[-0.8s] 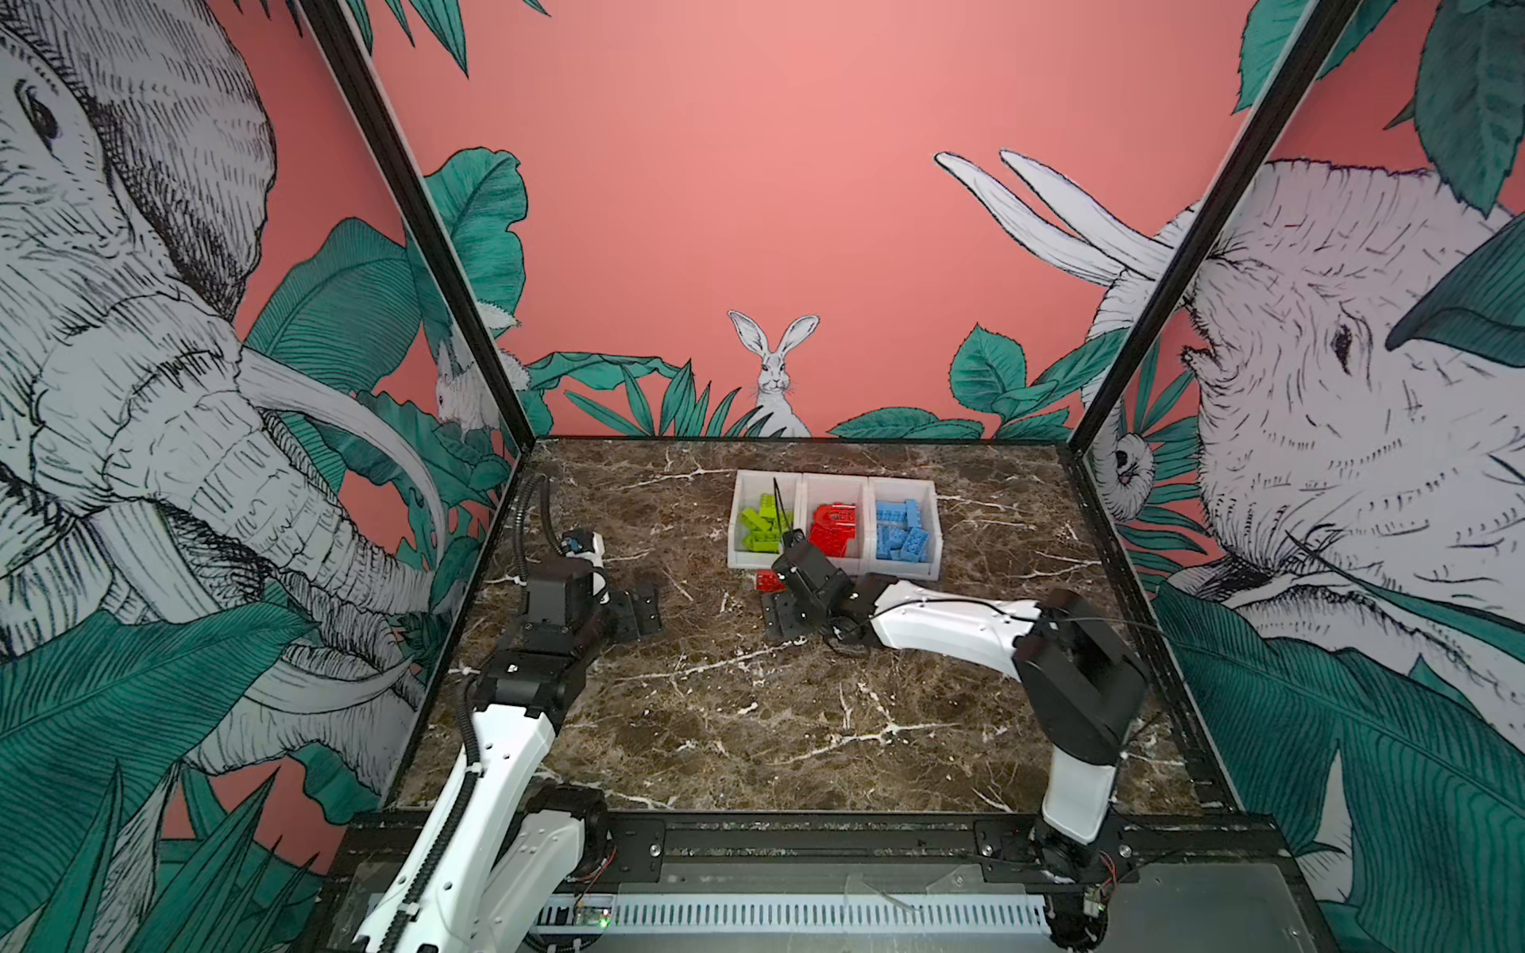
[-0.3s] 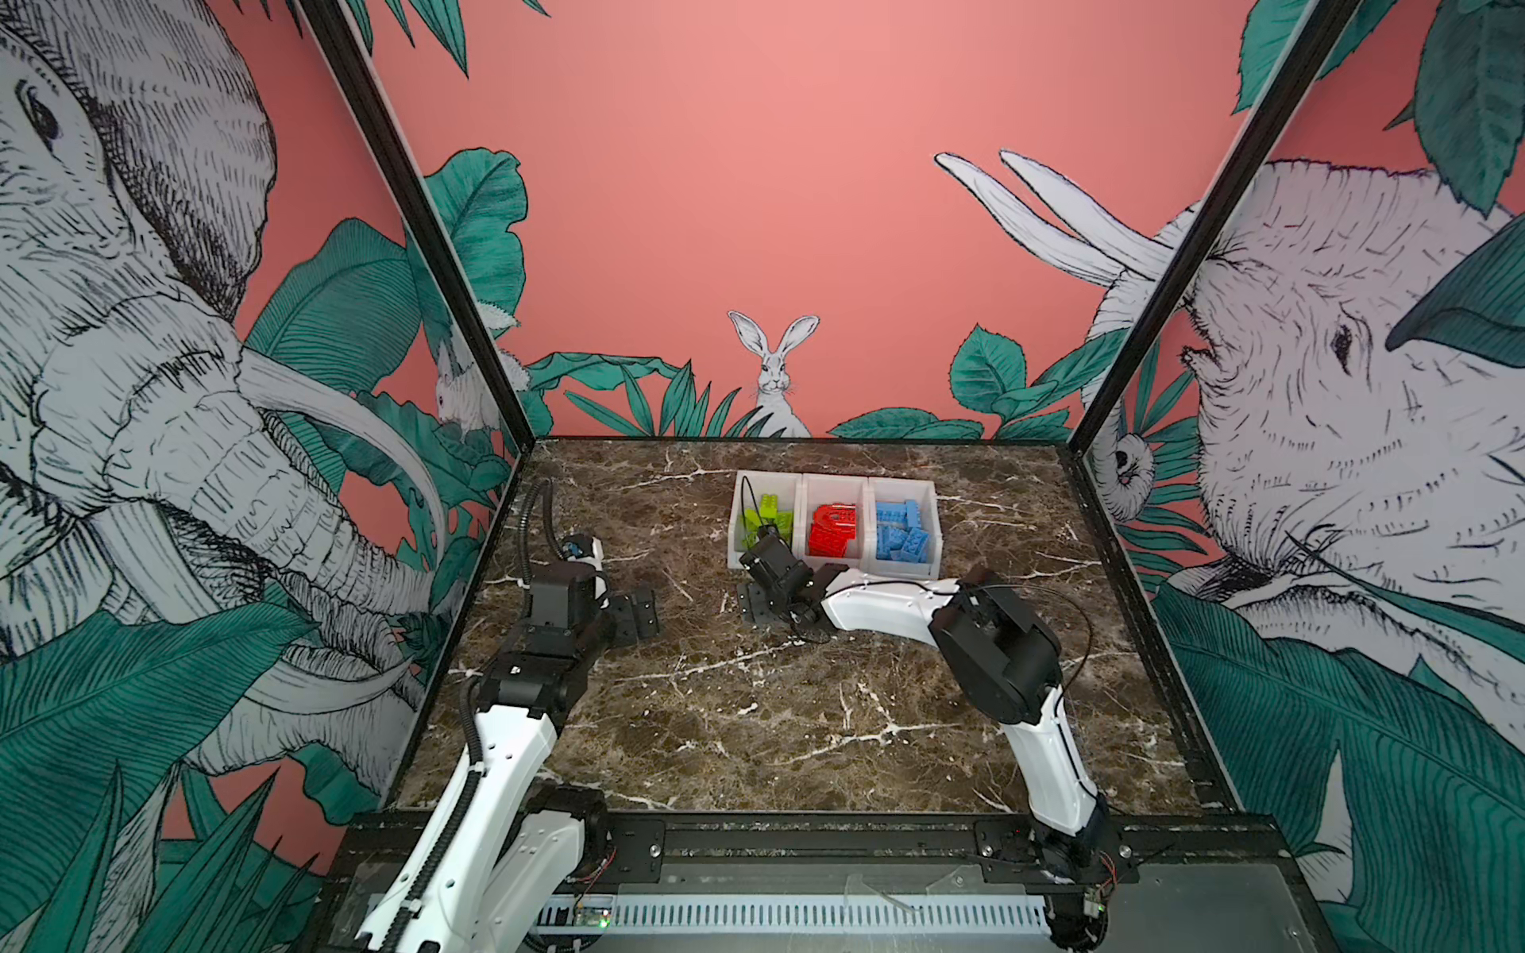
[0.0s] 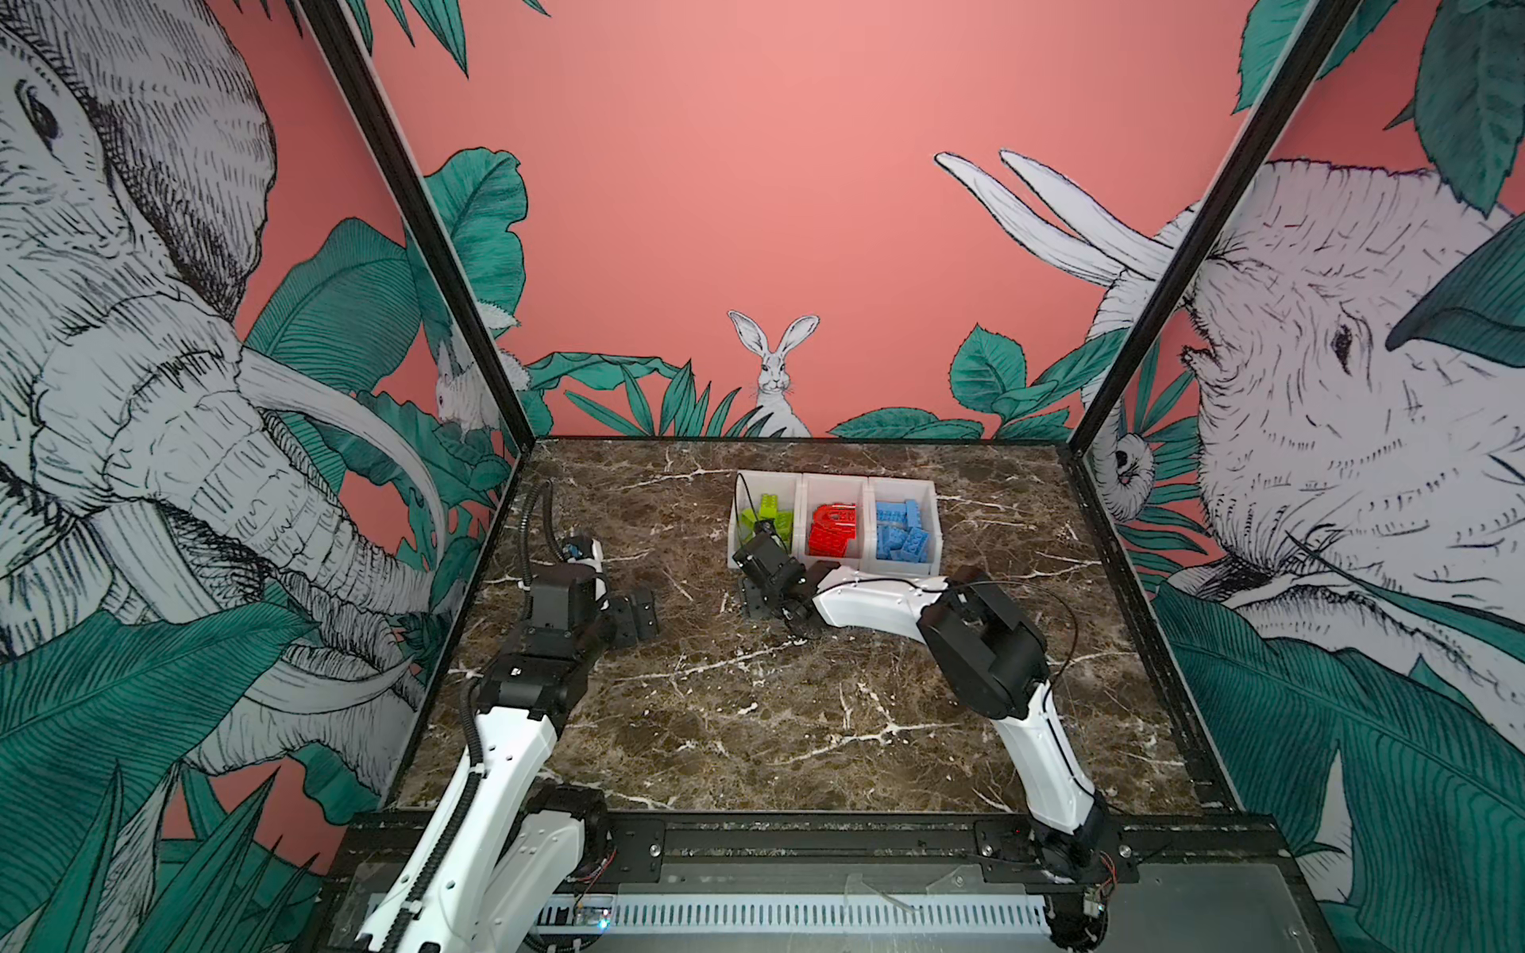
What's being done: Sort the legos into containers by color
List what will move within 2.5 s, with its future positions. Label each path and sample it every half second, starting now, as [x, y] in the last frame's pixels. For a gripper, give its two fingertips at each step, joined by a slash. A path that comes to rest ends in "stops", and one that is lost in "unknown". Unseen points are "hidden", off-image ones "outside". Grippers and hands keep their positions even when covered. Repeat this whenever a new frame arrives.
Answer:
right gripper: [751, 615]/[743, 591] [777, 610]/[770, 586] [829, 536]/[829, 512] [919, 555]/[918, 531] [963, 588]/[960, 566] [970, 615]/[967, 593]

